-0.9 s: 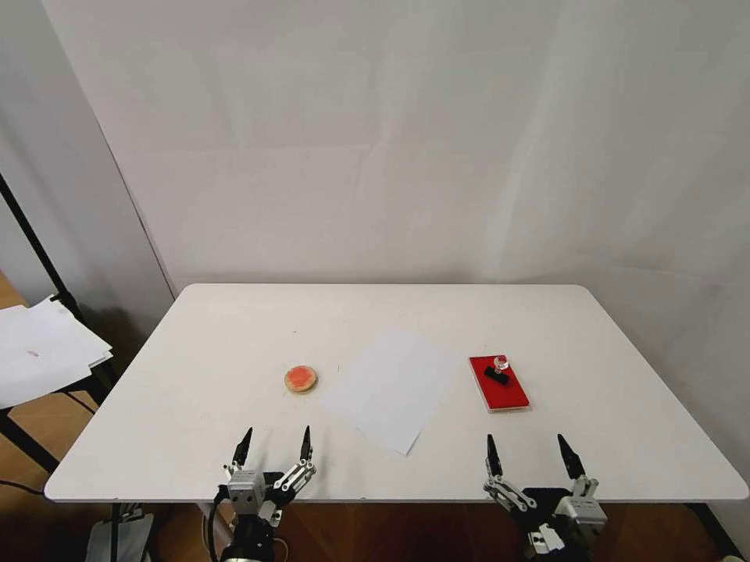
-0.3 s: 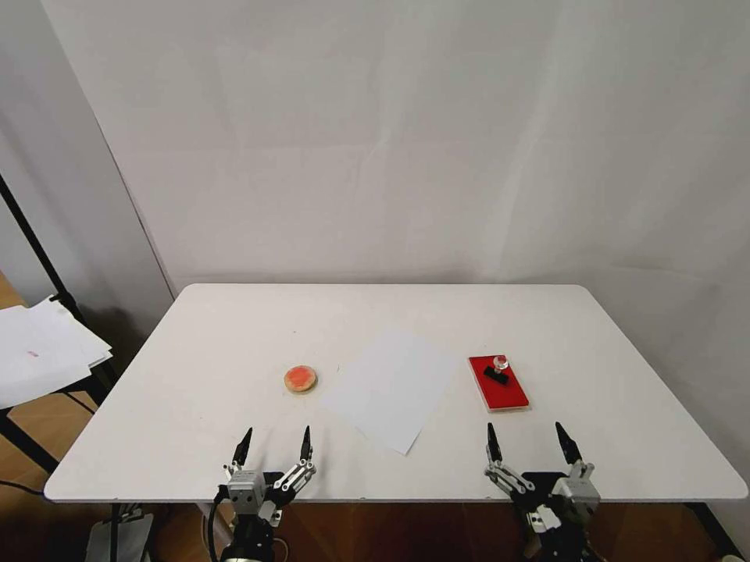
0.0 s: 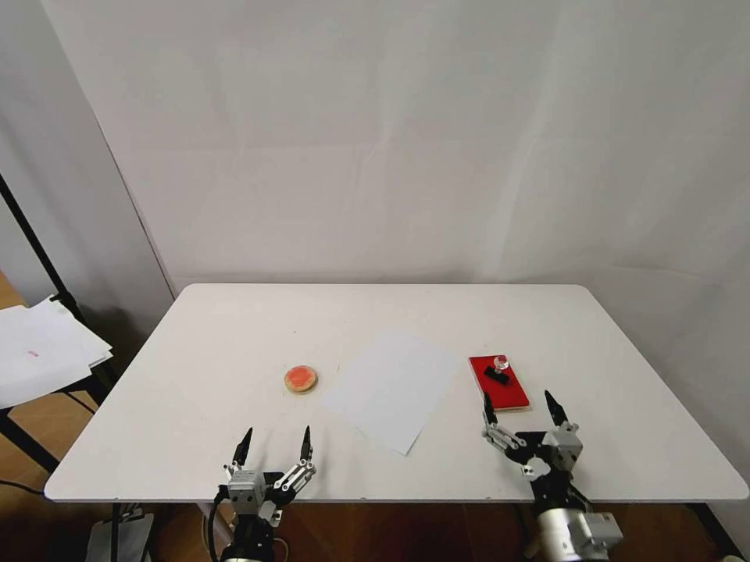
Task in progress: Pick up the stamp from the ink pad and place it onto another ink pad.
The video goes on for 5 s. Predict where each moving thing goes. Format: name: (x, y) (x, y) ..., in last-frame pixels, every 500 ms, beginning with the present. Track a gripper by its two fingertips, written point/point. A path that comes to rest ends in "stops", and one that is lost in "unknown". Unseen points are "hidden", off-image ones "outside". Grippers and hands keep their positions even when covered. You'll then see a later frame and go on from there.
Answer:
black stamp with clear knob: (498, 371) (498, 371) (498, 371) (497, 370) (481, 366) (455, 358) (426, 372) (397, 387) (373, 399) (370, 399) (358, 370)
robot's right gripper: (545, 390)/(488, 390) (523, 359)/(474, 360) (523, 363)/(477, 362) (509, 363)/(486, 362) (495, 360)/(491, 360) (458, 347)/(454, 348) (400, 356)/(396, 357) (371, 387)/(367, 388) (371, 402)/(367, 404) (365, 405)/(361, 407) (372, 327)/(368, 328)

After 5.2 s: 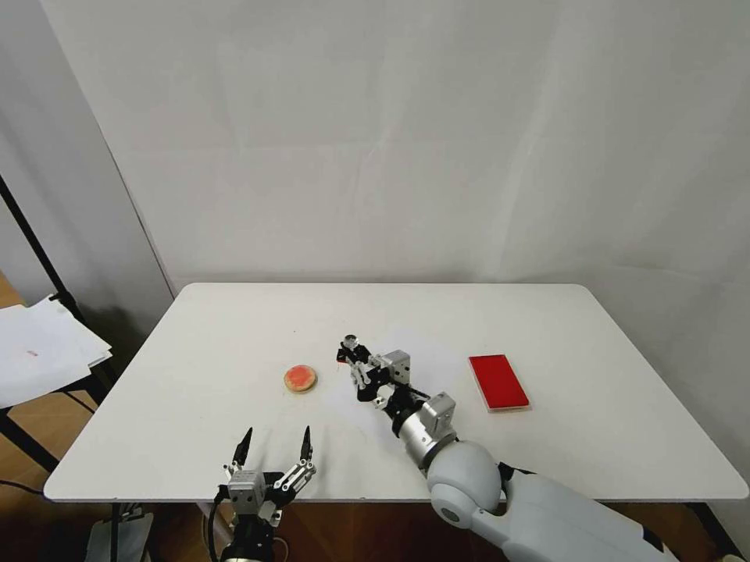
black stamp with clear knob: (350, 351) (310, 364) (301, 366) stops
robot's right gripper: (351, 339)/(347, 340) (304, 352)/(300, 354) (299, 356)/(295, 358) (296, 356)/(292, 358) (302, 356)/(286, 362) (318, 350)/(277, 365) (489, 316)/(438, 325) (561, 422)/(495, 424) (543, 428)/(481, 429) stops

